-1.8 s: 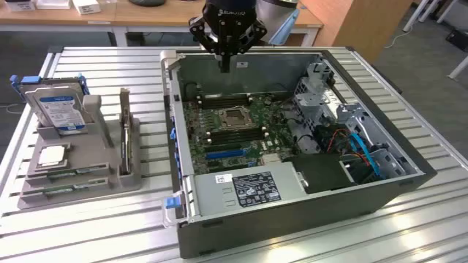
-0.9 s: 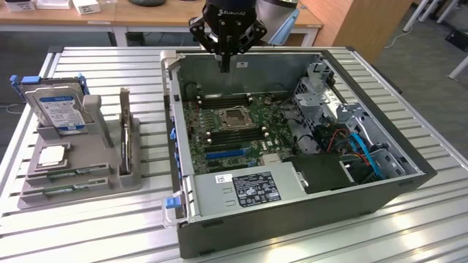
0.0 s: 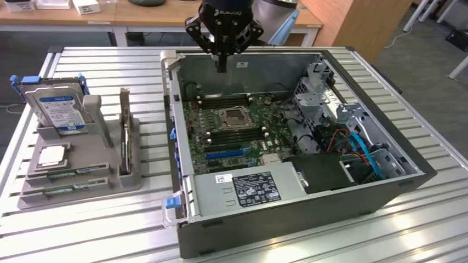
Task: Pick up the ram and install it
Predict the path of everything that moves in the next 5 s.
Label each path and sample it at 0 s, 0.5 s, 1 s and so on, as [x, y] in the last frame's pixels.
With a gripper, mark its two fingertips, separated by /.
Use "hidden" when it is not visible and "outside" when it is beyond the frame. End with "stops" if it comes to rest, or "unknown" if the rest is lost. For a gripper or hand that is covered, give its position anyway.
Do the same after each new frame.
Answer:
black two-finger gripper: [219, 72]/[224, 72] [211, 72]/[216, 72] [203, 72]/[208, 72] [195, 72]/[200, 72] [185, 73]/[190, 73] [175, 73]/[180, 73] [163, 74]/[168, 74] [151, 75]/[156, 75] [139, 75]/[144, 75] [127, 76]/[132, 76] [114, 77]/[119, 77]

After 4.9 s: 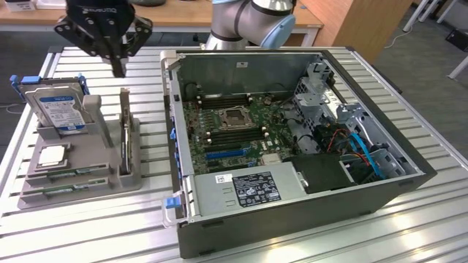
black two-finger gripper: [117, 77]/[122, 77] [101, 78]/[106, 78] [85, 79]/[90, 79] [70, 80]/[75, 80] [60, 81]/[65, 81] [51, 82]/[57, 82] [47, 82]/[52, 82] [47, 82]/[52, 82] [47, 83]/[52, 83] [46, 86]/[51, 86] [45, 90]/[50, 90]

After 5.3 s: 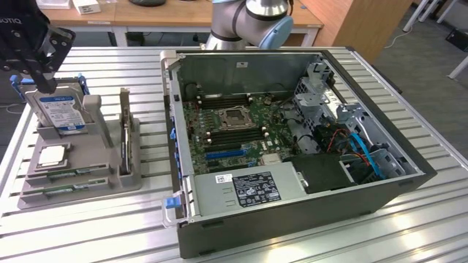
black two-finger gripper: [44, 92]/[49, 92] [43, 93]/[48, 93] [43, 94]/[49, 94] [44, 95]/[49, 95] [46, 98]/[51, 98] [48, 102]/[53, 102] stops

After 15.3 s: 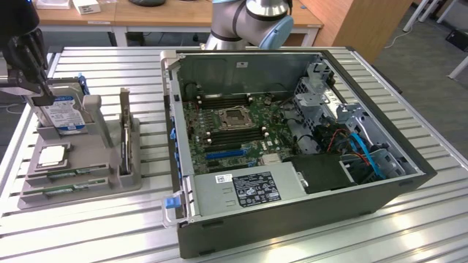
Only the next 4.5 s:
black two-finger gripper: [43, 105]/[45, 102] [42, 107]/[44, 105] [41, 110]/[43, 107] [40, 114]/[42, 111] [38, 121]/[39, 118] [38, 123]/[39, 120] [38, 126]/[40, 123] [41, 130]/[43, 127] [44, 134]/[46, 131] [47, 137]/[48, 134]

